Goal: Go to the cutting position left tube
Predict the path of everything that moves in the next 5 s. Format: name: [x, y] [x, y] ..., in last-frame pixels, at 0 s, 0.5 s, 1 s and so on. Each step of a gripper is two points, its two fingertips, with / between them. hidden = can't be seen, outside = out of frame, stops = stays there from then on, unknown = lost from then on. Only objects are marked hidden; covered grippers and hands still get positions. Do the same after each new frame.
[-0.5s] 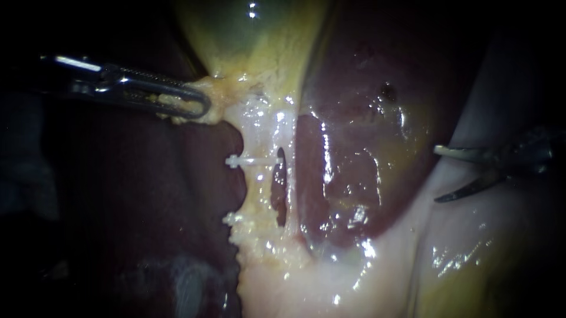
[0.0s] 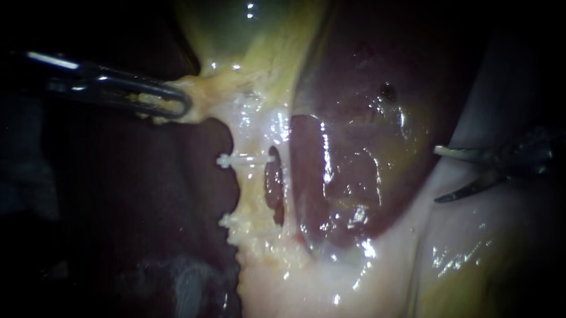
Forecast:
yellow-green gallbladder: [249, 49] [243, 48] [237, 46] [239, 47] [242, 48] stops
pale duct with white clips: [251, 183] [242, 177] [233, 171] stops
left gripper: [191, 102]/[187, 111] [176, 93]/[172, 102] [162, 84]/[157, 94] [164, 86]/[160, 96] [167, 88]/[162, 98] [168, 88]/[164, 98] [170, 89]/[166, 99] [172, 90]/[168, 100] stops
right gripper: [435, 150]/[434, 201] [412, 149]/[410, 202] [388, 148]/[386, 202] [326, 157]/[321, 209] [263, 166]/[255, 215] [246, 156]/[238, 202] [245, 157]/[239, 201] [250, 162]/[245, 205] [253, 163]/[248, 204] [244, 167]/[236, 202] [223, 169]/[218, 204]

